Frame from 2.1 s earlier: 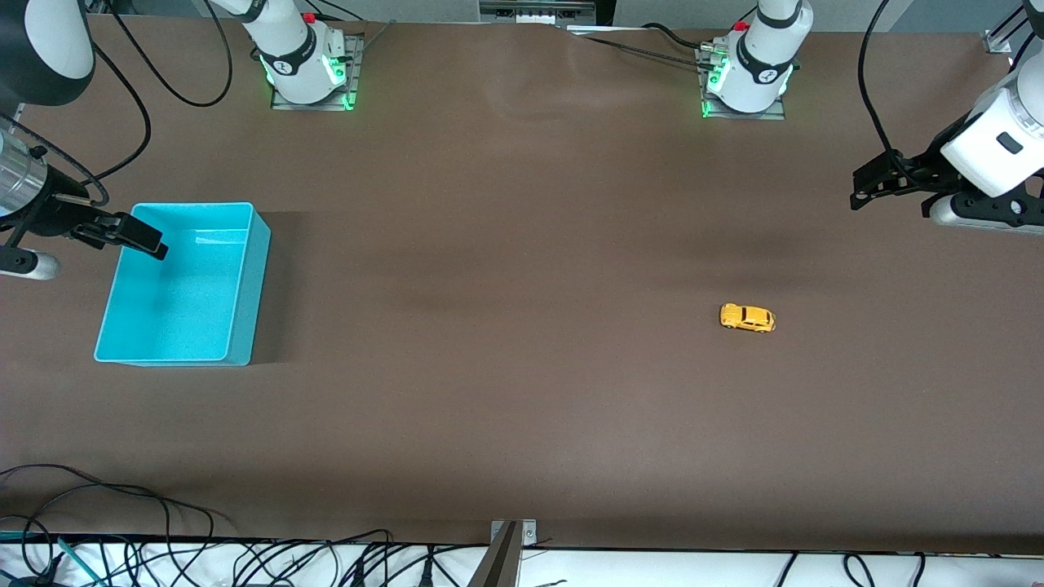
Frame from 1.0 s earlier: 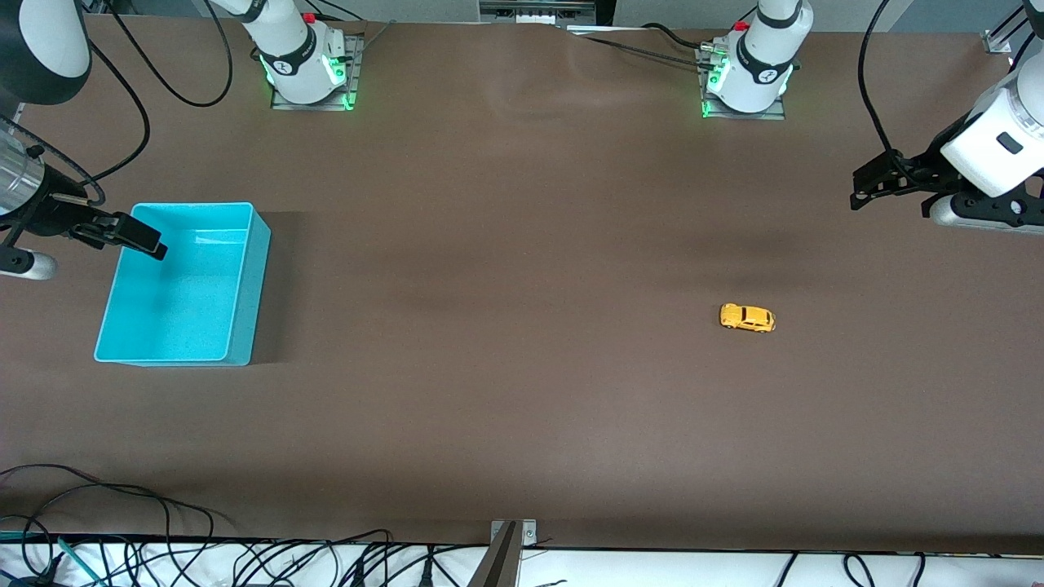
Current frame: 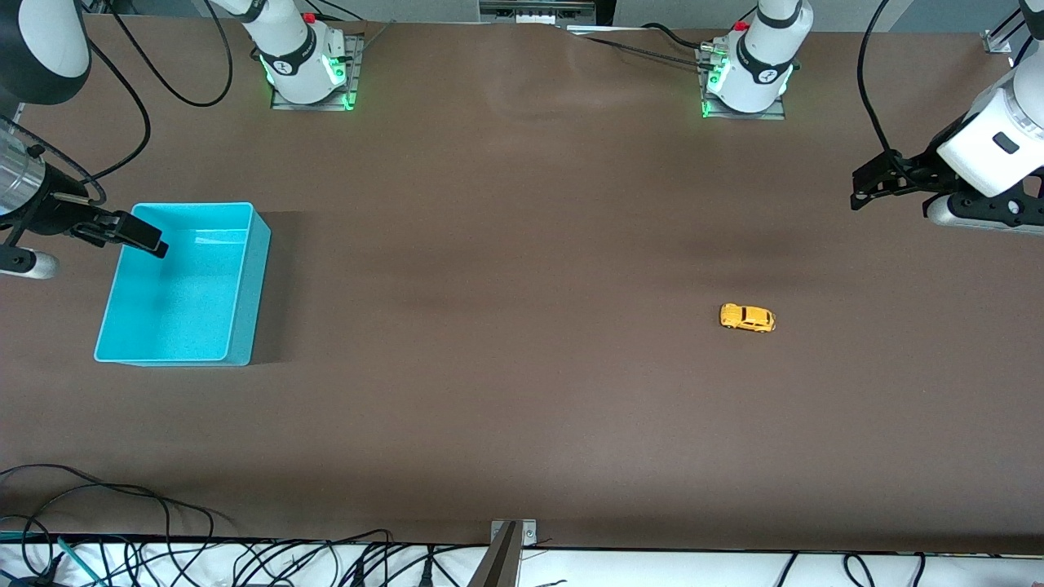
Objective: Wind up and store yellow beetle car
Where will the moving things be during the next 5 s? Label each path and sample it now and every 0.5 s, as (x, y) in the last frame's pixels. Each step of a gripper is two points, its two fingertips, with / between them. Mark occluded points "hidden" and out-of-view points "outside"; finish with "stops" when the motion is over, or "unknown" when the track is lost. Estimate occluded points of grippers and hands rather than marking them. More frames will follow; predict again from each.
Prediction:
robot's left gripper: (855, 203)/(921, 210) (855, 203)/(921, 210) (855, 203)/(921, 210) (853, 205)/(918, 212) (851, 209)/(916, 216) (848, 211)/(912, 218) (835, 225)/(895, 232) (825, 228)/(883, 242) (815, 245)/(860, 280) (781, 283)/(804, 327) (758, 292)/(768, 336)

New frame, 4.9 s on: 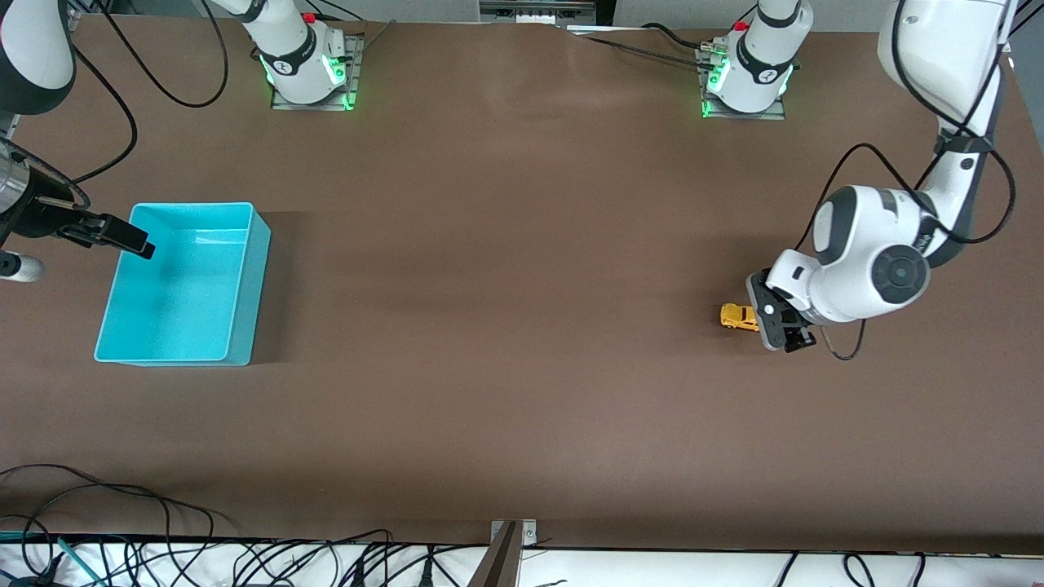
yellow beetle toy car: (747, 318) (747, 318) (747, 318) (747, 318) (747, 318) (747, 318) (766, 317) (797, 318) (830, 319) stops
robot's left gripper: (762, 291)/(775, 335) (749, 291)/(755, 334) (744, 289)/(748, 330) (745, 293)/(749, 333) (747, 305)/(748, 327) (748, 306)/(748, 326) (763, 307)/(764, 326) (821, 311)/(822, 330) (835, 311)/(837, 330) stops

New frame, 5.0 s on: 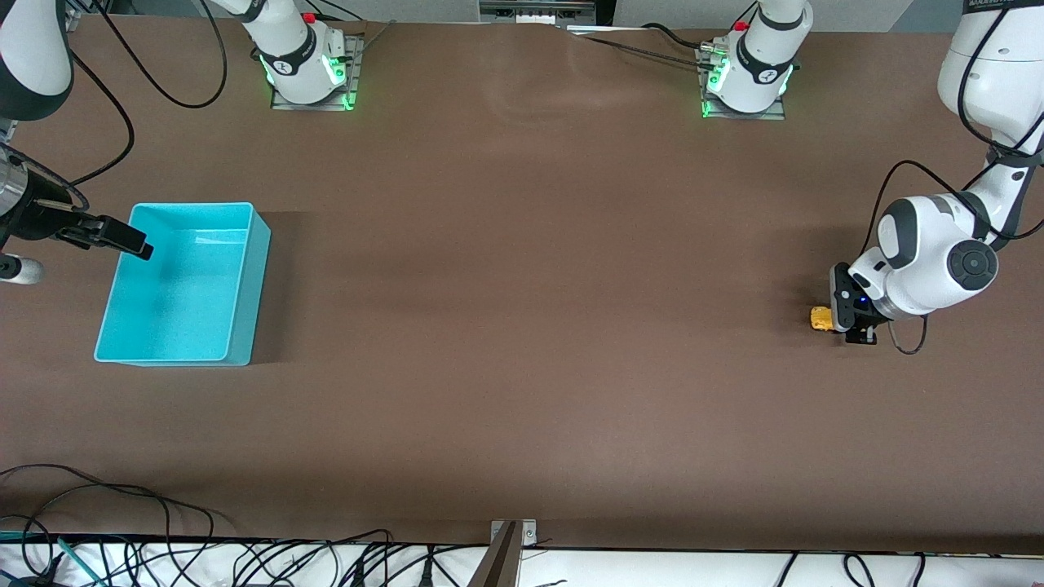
yellow beetle toy car: (837, 320) (787, 315) (623, 307) (395, 297) (301, 298) stops
robot's left gripper: (838, 309)/(839, 331) (848, 294)/(849, 336) (871, 290)/(870, 337) (885, 276)/(895, 327) (888, 254)/(916, 303) (873, 242)/(916, 280) (850, 225)/(906, 253) (831, 211)/(891, 236) (844, 214)/(906, 227) (850, 205)/(913, 215) (849, 203)/(913, 213)
robot's right gripper: (93, 244)/(147, 253) (94, 244)/(147, 253) (94, 244)/(147, 253) (94, 244)/(147, 253) (95, 249)/(150, 254) (135, 279)/(187, 258) (215, 305)/(249, 266) (253, 319)/(271, 277) (279, 328)/(293, 287) (288, 329)/(301, 289) (290, 325)/(302, 285)

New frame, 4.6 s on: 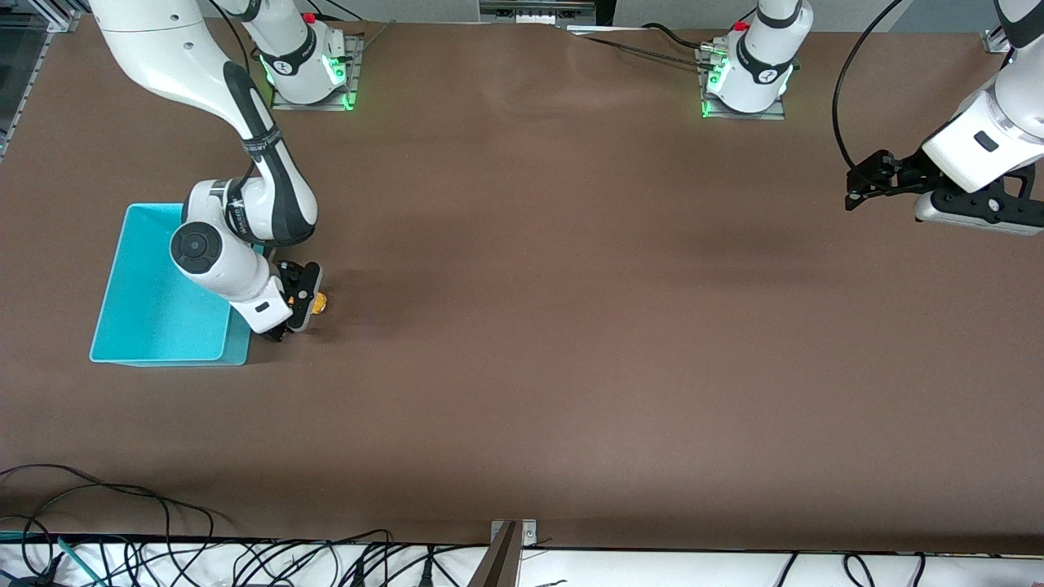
yellow beetle toy car: (298, 298) (299, 300) (300, 301) (288, 299) (244, 291) (205, 283) (200, 282) stops
robot's right gripper: (288, 329)/(301, 289) (290, 324)/(302, 285) (299, 317)/(306, 292) (299, 315)/(305, 294) (268, 304)/(279, 283) (188, 293)/(203, 272) (186, 291)/(202, 273) (186, 288)/(201, 271) (188, 288)/(203, 270) (193, 287)/(207, 270) (175, 297)/(201, 267)

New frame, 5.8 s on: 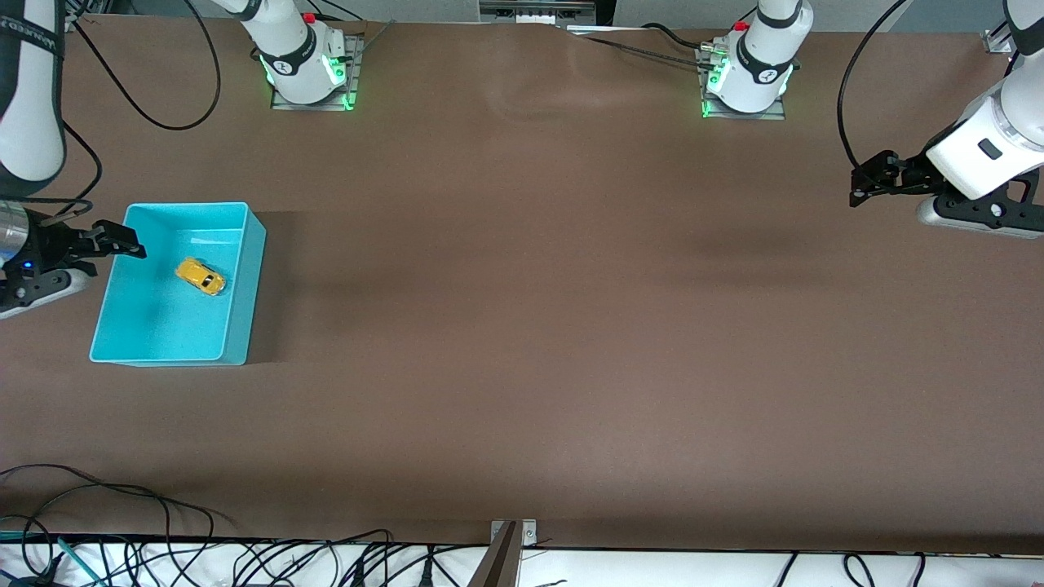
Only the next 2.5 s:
robot's right gripper: (97, 268)/(142, 252) (55, 261)/(114, 254) (51, 248)/(112, 246) (68, 241)/(132, 241) stops

